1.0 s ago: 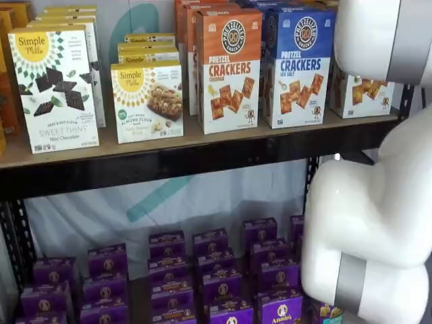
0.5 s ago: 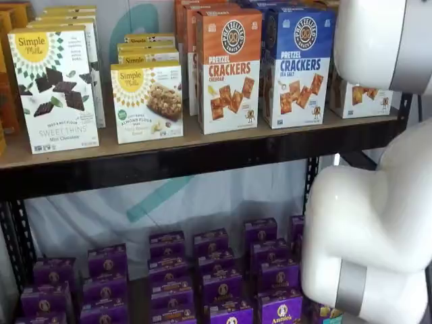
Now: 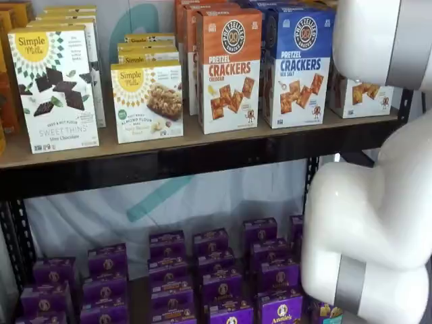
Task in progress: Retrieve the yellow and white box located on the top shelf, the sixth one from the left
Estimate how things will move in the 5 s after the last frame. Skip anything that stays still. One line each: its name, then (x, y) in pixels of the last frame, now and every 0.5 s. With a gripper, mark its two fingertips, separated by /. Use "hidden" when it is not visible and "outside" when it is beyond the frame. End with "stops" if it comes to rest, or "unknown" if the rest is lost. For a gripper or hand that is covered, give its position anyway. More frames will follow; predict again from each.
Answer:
robot gripper: (360, 53)/(423, 51) (354, 51)/(416, 50) (353, 46)/(414, 45) (352, 40)/(411, 39) (351, 37)/(408, 36) (350, 35)/(406, 34) (348, 34)/(405, 33) stops

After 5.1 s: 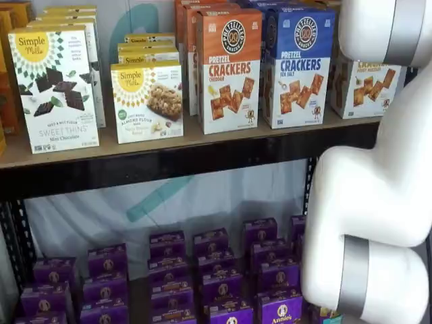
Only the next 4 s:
yellow and white pretzel cracker box: (369, 61) (369, 61) (369, 61) (369, 61) (371, 60) (377, 61) (388, 68) (396, 80) (398, 90)
robot gripper: (346, 32)/(402, 32) (347, 33)/(402, 33) (348, 33)/(402, 33) (349, 33)/(403, 33) (351, 33)/(405, 33) (356, 34)/(411, 34) (366, 41)/(424, 41) (372, 52)/(431, 52) (373, 60)/(431, 60)

